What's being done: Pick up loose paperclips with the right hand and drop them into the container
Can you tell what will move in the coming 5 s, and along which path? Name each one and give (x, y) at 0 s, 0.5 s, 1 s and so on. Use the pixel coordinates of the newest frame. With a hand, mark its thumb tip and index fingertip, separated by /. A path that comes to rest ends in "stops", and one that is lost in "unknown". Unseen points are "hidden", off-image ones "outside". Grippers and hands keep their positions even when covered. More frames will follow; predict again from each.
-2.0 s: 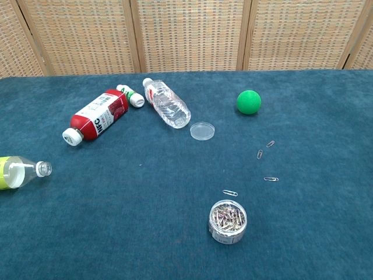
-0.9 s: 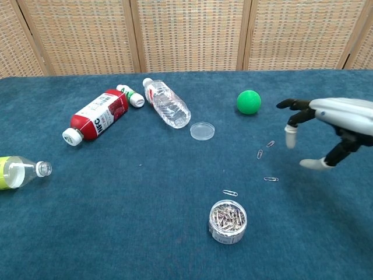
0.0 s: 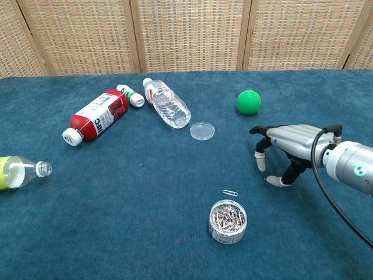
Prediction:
silver paperclip: (271, 179) (272, 180) (272, 180) (273, 179) (275, 180) (273, 178) (257, 171) (232, 201) (228, 216) (230, 228) (230, 228)
five-fingered robot hand: (267, 178)/(262, 170) (270, 180)/(266, 173) (271, 180)/(268, 175) (271, 180)/(269, 178) (272, 182)/(269, 179) (270, 182)/(269, 179) (255, 175)/(253, 173) (231, 204)/(228, 201) (227, 220)/(224, 214) (230, 214)/(226, 204) (246, 159)/(243, 150)

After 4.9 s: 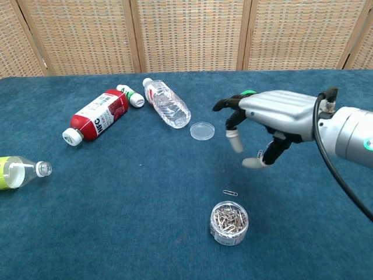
silver paperclip: (270, 144) (270, 144) (270, 144) (270, 144) (272, 145) (277, 149) stops
five-fingered robot hand: (243, 163)/(240, 152) (265, 138)/(263, 136) (271, 127)/(264, 136) (276, 123)/(266, 138) (280, 127)/(270, 141) (291, 121)/(280, 136) (288, 146)/(284, 129) (278, 146)/(278, 138) (276, 150)/(277, 142) (276, 151)/(277, 143) (276, 150)/(278, 146)

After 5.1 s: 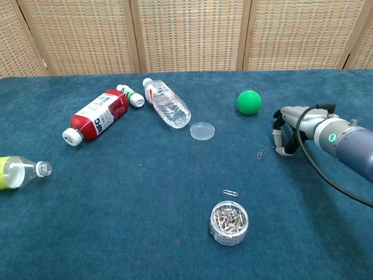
silver paperclip: (277, 148) (272, 148) (261, 149) (252, 205) (235, 212) (231, 220) stops
five-fingered robot hand: (276, 149)/(279, 146) (271, 149)/(273, 146) (261, 151)/(262, 148) (252, 205)/(254, 202) (235, 213)/(236, 210) (232, 220)/(231, 216) (236, 214)/(227, 204) (249, 143)/(245, 148) (255, 126)/(251, 145) (255, 127)/(250, 148) (260, 131)/(256, 151)

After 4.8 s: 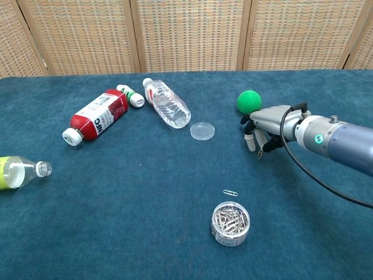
silver paperclip: (260, 154) (261, 155) (264, 159) (264, 159) (264, 159) (264, 159) (265, 159) (267, 160) (270, 158) (264, 158) (255, 177)
five-fingered robot hand: (257, 131)/(253, 151) (264, 132)/(260, 152) (269, 132)/(265, 153) (267, 146)/(263, 148) (262, 155)/(259, 148) (262, 158)/(258, 151) (265, 160)/(262, 155) (267, 161)/(266, 158) (268, 159)/(270, 156) (261, 160)/(265, 156) (250, 180)/(255, 176)

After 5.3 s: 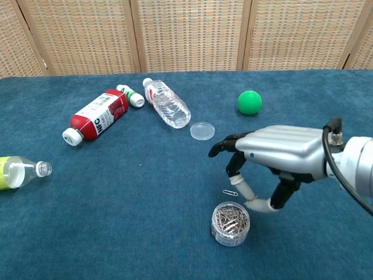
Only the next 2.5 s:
silver paperclip: (251, 201) (236, 218) (234, 217) (233, 222) stops
five-fingered robot hand: (247, 204)/(252, 199) (233, 222)/(237, 217) (234, 219)/(234, 213) (239, 221)/(227, 210) (272, 190)/(248, 152) (339, 134)/(300, 55)

